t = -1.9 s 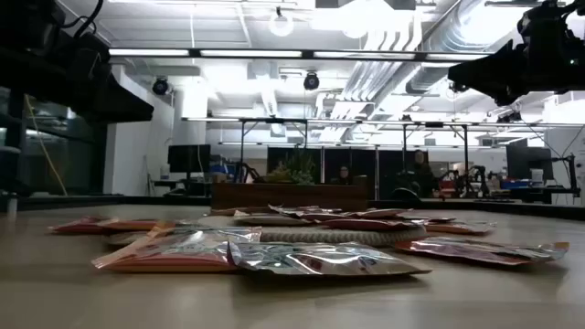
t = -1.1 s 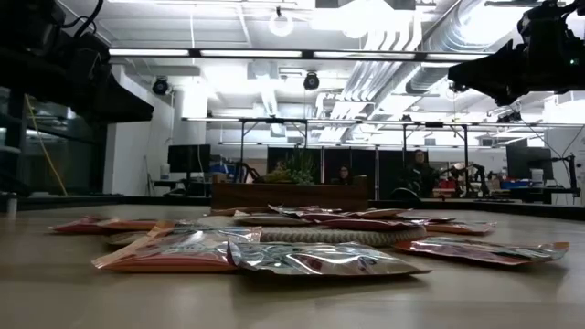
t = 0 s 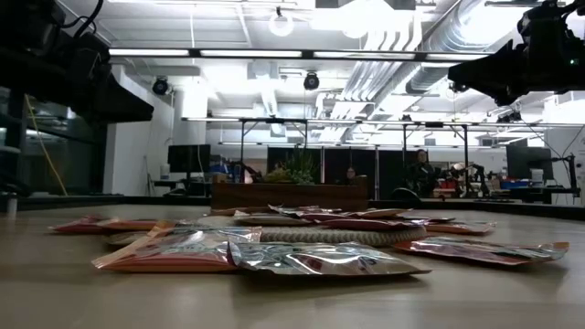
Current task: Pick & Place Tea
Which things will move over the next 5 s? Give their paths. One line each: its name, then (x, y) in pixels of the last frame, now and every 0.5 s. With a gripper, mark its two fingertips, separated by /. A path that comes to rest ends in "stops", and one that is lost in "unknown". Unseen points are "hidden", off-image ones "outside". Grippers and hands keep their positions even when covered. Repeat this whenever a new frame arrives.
robot's left gripper: (152, 118)/(153, 111) (153, 118)/(153, 109) (155, 108)/(157, 91) (159, 88)/(159, 69) (159, 75)/(159, 56) (157, 80)/(161, 62) (121, 111)/(129, 87) (108, 136)/(108, 112) (97, 180)/(102, 156) (93, 194)/(105, 175) (82, 212)/(101, 196)
robot's right gripper: (449, 72)/(448, 76) (449, 72)/(448, 76) (449, 72)/(448, 76) (451, 53)/(451, 60) (451, 40)/(452, 46) (444, 39)/(448, 45) (446, 65)/(449, 72) (449, 76)/(451, 83) (448, 77)/(450, 84) (448, 77)/(450, 84) (445, 74)/(447, 80)

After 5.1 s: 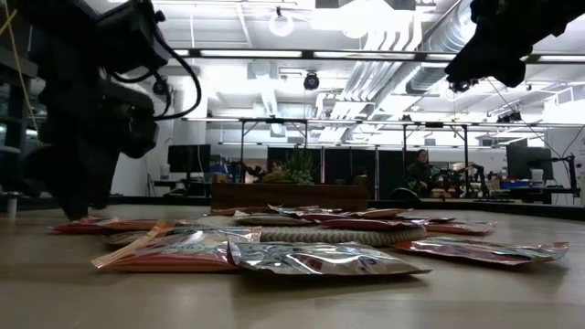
red tea packet: (84, 225) (84, 225) (86, 225) (96, 224) (115, 217) (148, 193) (199, 125) (226, 115) (242, 122) (251, 135) (250, 159)
robot's left gripper: (78, 224)/(99, 209) (82, 228)/(105, 210) (75, 234)/(91, 224) (78, 234)/(79, 234) (98, 205)/(98, 205) (133, 161)/(133, 161) (185, 94)/(185, 94) (213, 96)/(213, 96) (228, 105)/(228, 105) (239, 120)/(239, 120) (240, 140)/(240, 140)

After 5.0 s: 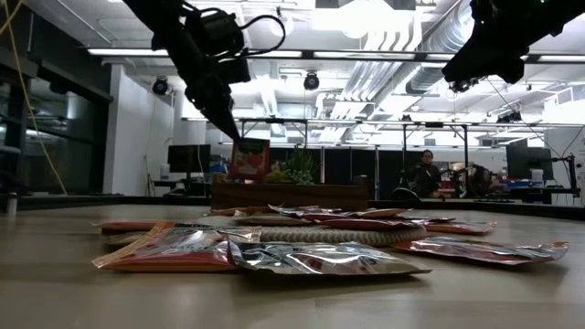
red tea packet: (250, 159) (247, 175) (249, 172) (248, 179) (249, 187) stops
robot's left gripper: (240, 140)/(240, 140) (238, 156)/(238, 156) (242, 154)/(242, 154) (238, 167)/(238, 167) (239, 172)/(239, 172) (239, 168)/(239, 168) (239, 155)/(240, 154) (232, 98)/(236, 92) (222, 75)/(223, 63) (194, 51)/(194, 36) (181, 52)/(181, 31)
robot's right gripper: (443, 74)/(445, 80) (442, 74)/(445, 80) (442, 74)/(445, 80) (443, 74)/(445, 80) (442, 74)/(445, 80) (443, 74)/(445, 80) (437, 87)/(440, 94) (415, 113)/(427, 134) (351, 137)/(369, 167) (328, 156)/(347, 187) (329, 163)/(348, 192)

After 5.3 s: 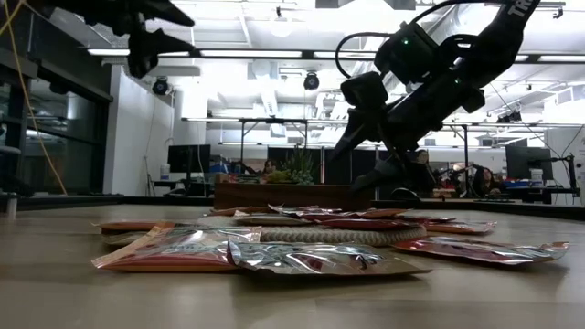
red tea packet: (298, 210) (298, 210) (298, 210) (298, 210) (298, 209) (298, 208) (299, 200) (306, 170) (318, 110) (308, 84) (282, 102)
robot's left gripper: (194, 45)/(194, 21) (206, 36)/(206, 11) (206, 36)/(205, 12) (205, 37)/(205, 13) (204, 41)/(203, 17) (203, 42)/(203, 18) (203, 42)/(203, 18) (204, 39)/(203, 15) (204, 40)/(203, 15) (204, 39)/(203, 14) (196, 43)/(195, 19)
robot's right gripper: (328, 163)/(348, 192) (329, 169)/(350, 197) (303, 179)/(324, 208) (303, 190)/(327, 217) (310, 198)/(323, 212) (316, 205)/(317, 206) (314, 200)/(314, 200) (320, 145)/(320, 145) (333, 90)/(334, 90) (317, 58)/(317, 58) (282, 86)/(282, 86)

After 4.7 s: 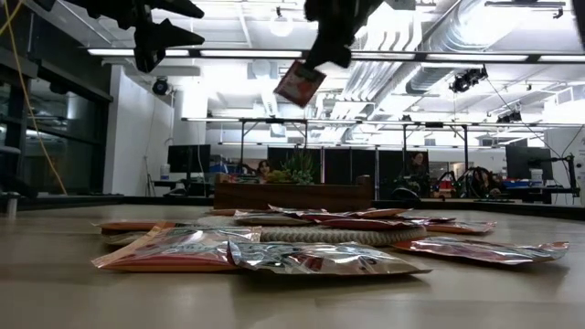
red tea packet: (300, 83) (270, 115) (255, 146) (246, 163) (246, 167) (247, 171) (247, 173) (248, 174) (247, 172) (245, 176) (244, 182)
robot's left gripper: (204, 38)/(203, 14) (183, 37)/(182, 14) (169, 43)/(167, 22) stops
robot's right gripper: (304, 69)/(304, 69) (273, 97)/(273, 97) (257, 122)/(257, 122) (255, 142)/(255, 142) (260, 144)/(260, 144) (259, 152)/(259, 152) (260, 156)/(260, 156) (262, 157)/(262, 157) (261, 153)/(261, 153) stops

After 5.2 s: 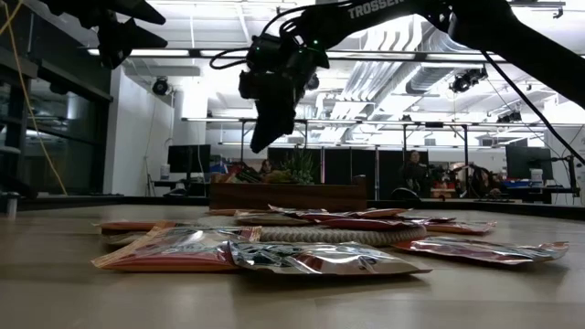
robot's right gripper: (251, 144)/(253, 148) (235, 139)/(235, 139) (240, 157)/(240, 157) (239, 164)/(239, 164) (244, 179)/(244, 179) (255, 183)/(255, 183) (255, 183)/(255, 183) (251, 161)/(251, 161) (273, 130)/(273, 130) (282, 114)/(282, 114) (306, 73)/(306, 73)

